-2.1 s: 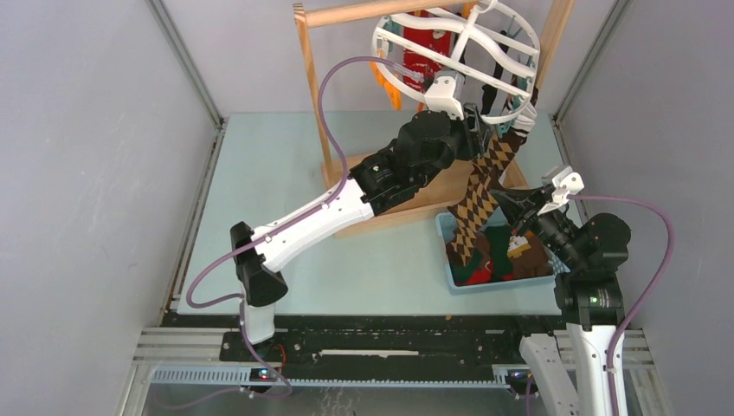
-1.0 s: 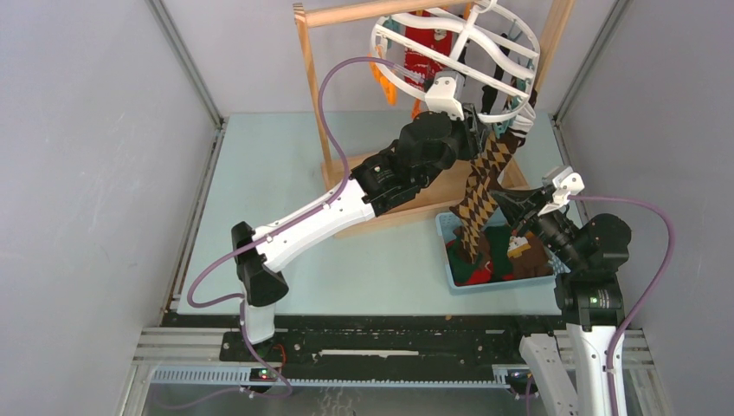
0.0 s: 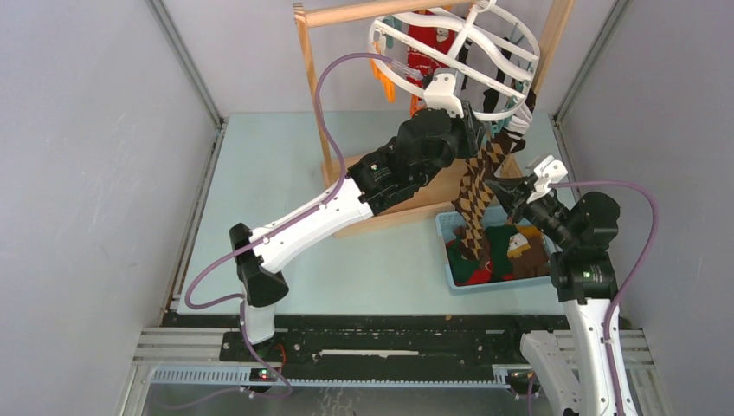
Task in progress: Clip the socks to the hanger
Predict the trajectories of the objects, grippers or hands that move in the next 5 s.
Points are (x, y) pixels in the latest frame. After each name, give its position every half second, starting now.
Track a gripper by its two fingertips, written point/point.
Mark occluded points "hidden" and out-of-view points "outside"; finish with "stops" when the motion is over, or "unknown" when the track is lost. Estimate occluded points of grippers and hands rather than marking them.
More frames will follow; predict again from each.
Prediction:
robot's right gripper: (488, 178)/(488, 178) (479, 167)/(479, 167) (477, 157)/(477, 157) (477, 155)/(477, 155) (482, 147)/(482, 147) (485, 148)/(485, 148) (486, 160)/(486, 160) (484, 159)/(484, 159) (480, 154)/(480, 154) (479, 152)/(479, 152) (479, 147)/(479, 147)

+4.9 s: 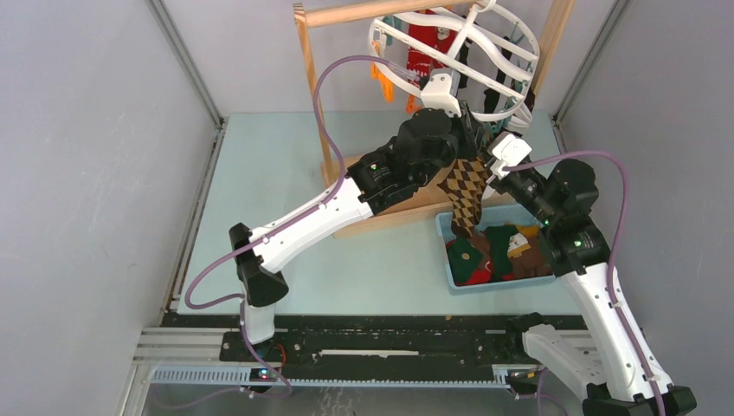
robot's left gripper: (476, 125)/(483, 125) (475, 125)/(483, 125) (476, 125)/(483, 125) (476, 125)/(483, 125) (476, 126)/(483, 126) (469, 125)/(489, 125) (456, 126)/(491, 125) (447, 138)/(483, 139) (421, 164)/(454, 178) (370, 170)/(399, 189) (359, 178)/(386, 195)
robot's right gripper: (478, 147)/(478, 147) (489, 147)/(489, 147) (486, 148)/(486, 148) (485, 147)/(485, 147) (484, 147)/(484, 147) (487, 147)/(487, 147) (491, 149)/(495, 145) (498, 157)/(506, 151) (512, 172)/(519, 167) (514, 199)/(537, 189) (504, 218)/(524, 208)

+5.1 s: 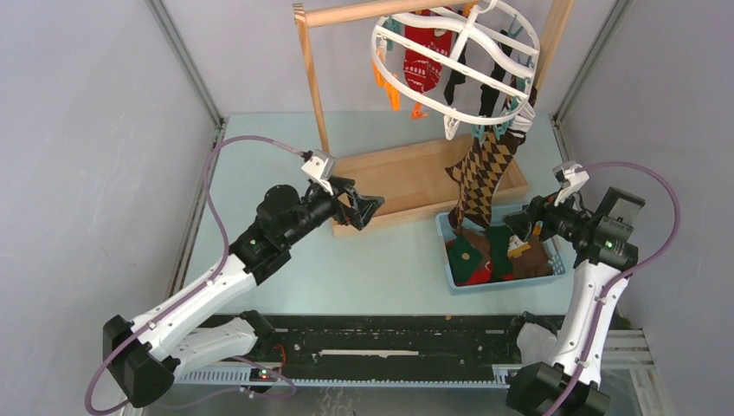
brown argyle sock: (484, 177) (484, 177) (484, 176) (487, 173) (491, 170) (502, 167) (514, 165) (513, 163) (507, 161) (505, 163) (526, 155)
red patterned sock: (425, 53) (425, 53) (424, 52) (419, 48) (413, 47) (406, 57) (399, 67) (406, 66) (418, 60) (409, 65) (386, 76)
robot's left gripper: (355, 181)/(382, 197) (346, 175)/(373, 190) (341, 174)/(369, 188) (342, 173)/(370, 187) (349, 177)/(377, 190) (355, 175)/(382, 188) stops
robot's right gripper: (503, 217)/(522, 207) (492, 193)/(511, 182) (502, 160)/(503, 160) (521, 119)/(521, 119) (525, 106)/(525, 106) (524, 112)/(533, 113) (554, 130)/(578, 131) (518, 184)/(534, 173) (448, 202)/(454, 193) (494, 170)/(504, 165) (526, 155)/(535, 153)

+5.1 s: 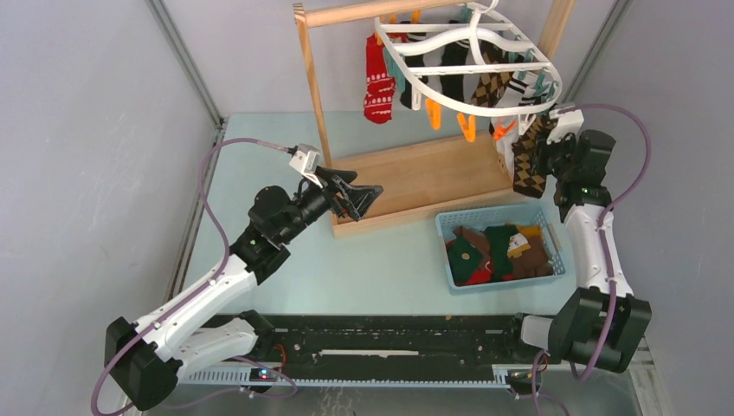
robot's left gripper: (357, 173)/(380, 186) (359, 175)/(382, 187) (359, 175)/(382, 187) (361, 177)/(385, 188) (361, 177)/(385, 188) (361, 177)/(384, 188) (360, 175)/(384, 187) (354, 172)/(378, 184) (338, 172)/(365, 186) (345, 170)/(371, 182) (346, 171)/(372, 181)
robot's right gripper: (529, 149)/(539, 147) (525, 135)/(535, 133) (517, 142)/(529, 141) (518, 149)/(534, 147) (524, 152)/(545, 150) (520, 167)/(541, 163) (517, 180)/(538, 174) (510, 210)/(532, 199) (494, 240)/(512, 228) (494, 248)/(510, 243) (501, 241)/(501, 241)

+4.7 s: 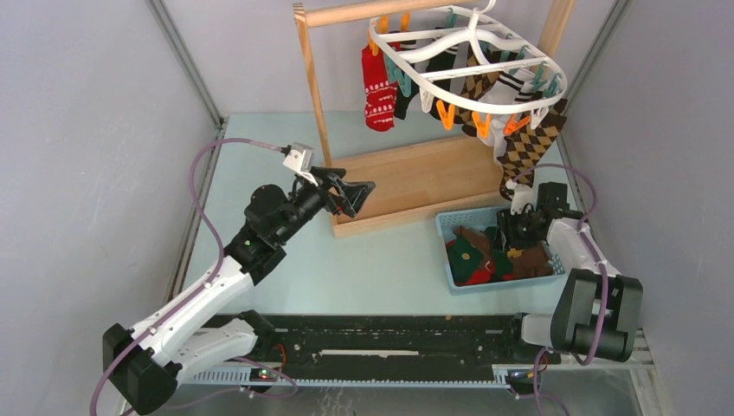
green sock with white and yellow cuff: (503, 252) (513, 238) (503, 232) (476, 233) (446, 235) (425, 238) (407, 242) (414, 246) (422, 248) (426, 250) (430, 254)
robot's left gripper: (346, 170)/(372, 182) (346, 170)/(372, 181) (361, 167)/(382, 186) (387, 197)/(402, 229) (410, 220)/(420, 253) (423, 233)/(423, 233) (409, 245)/(409, 245) (414, 262)/(414, 262) (427, 245)/(427, 245) (427, 241)/(427, 241) (412, 235)/(417, 233)
robot's right gripper: (493, 246)/(506, 244) (511, 231)/(511, 231) (507, 220)/(507, 220) (475, 229)/(475, 229) (444, 233)/(444, 233) (445, 228)/(445, 228) (454, 210)/(471, 194) (444, 266)/(446, 228) (430, 277)/(427, 248) (429, 242)/(429, 239) (437, 238)/(437, 238)

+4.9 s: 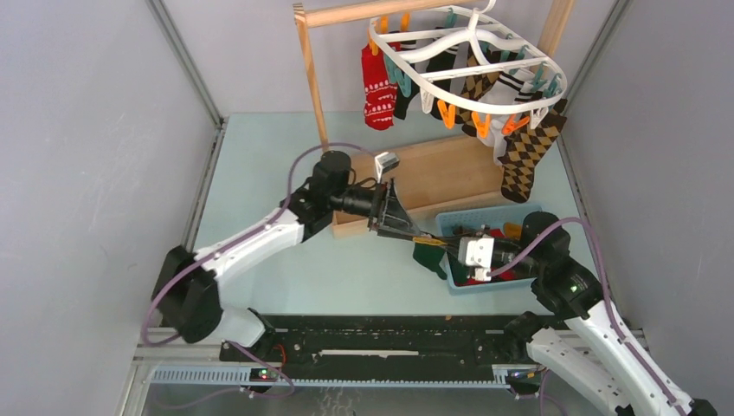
green sock with white and yellow cuff: (430, 254) (433, 252) (435, 250) (438, 248) (442, 245) (448, 246) stops
robot's left gripper: (416, 238)/(420, 234) (382, 207)/(388, 249) (416, 214)/(421, 249) (434, 224)/(435, 241) (437, 232)/(437, 232) (441, 223)/(441, 223) (442, 218)/(442, 218) stops
robot's right gripper: (434, 239)/(434, 239) (447, 233)/(447, 233) (444, 234)/(444, 234) (444, 234)/(444, 234) (449, 235)/(452, 223) (509, 187)/(524, 177) (534, 138)/(559, 132) (532, 126)/(558, 122) (525, 114)/(552, 110) (525, 110)/(549, 108) (532, 106)/(544, 104)

